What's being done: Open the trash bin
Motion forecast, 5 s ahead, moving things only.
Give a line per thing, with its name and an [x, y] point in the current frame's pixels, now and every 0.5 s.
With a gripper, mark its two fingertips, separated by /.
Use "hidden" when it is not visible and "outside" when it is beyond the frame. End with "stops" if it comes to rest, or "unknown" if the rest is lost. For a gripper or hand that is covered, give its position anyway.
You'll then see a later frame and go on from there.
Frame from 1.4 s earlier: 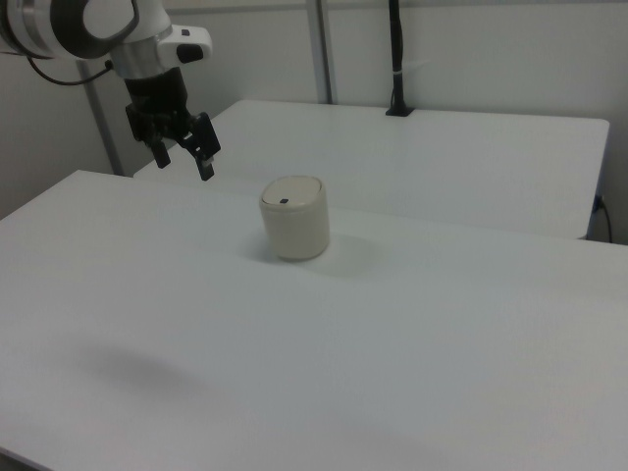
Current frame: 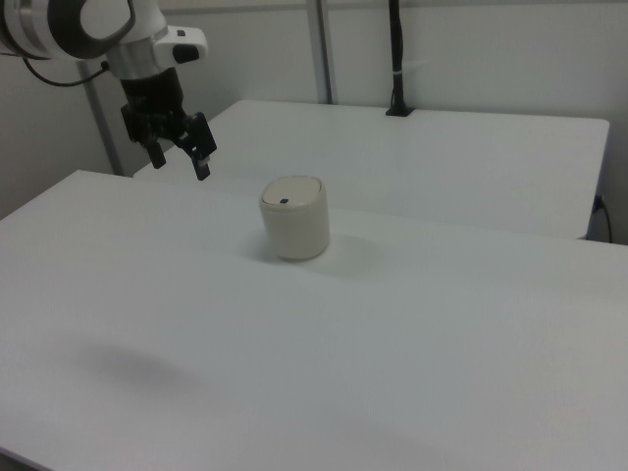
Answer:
small cream trash bin: [295, 217] [295, 217] [295, 217] [295, 217] [295, 217] [295, 217] [295, 217] [295, 217] [295, 213] [295, 207] [295, 204]
gripper: [204, 176]/[164, 166] [220, 175]/[179, 168] [250, 163]/[241, 160] [276, 164]/[276, 164] [286, 180]/[286, 180] [283, 194]/[283, 194] [286, 194]/[286, 194] [286, 196]/[286, 196] [288, 192]/[288, 192] [288, 152]/[288, 151] [261, 141]/[261, 141]

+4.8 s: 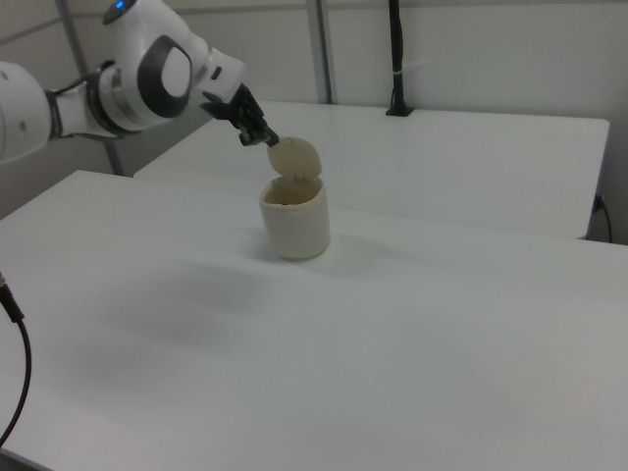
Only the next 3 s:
gripper: [276, 142]/[276, 141] [230, 152]/[230, 152] [183, 171]/[182, 171] [182, 181]/[164, 177] [201, 178]/[162, 167] [207, 175]/[172, 159] [195, 181]/[153, 170]

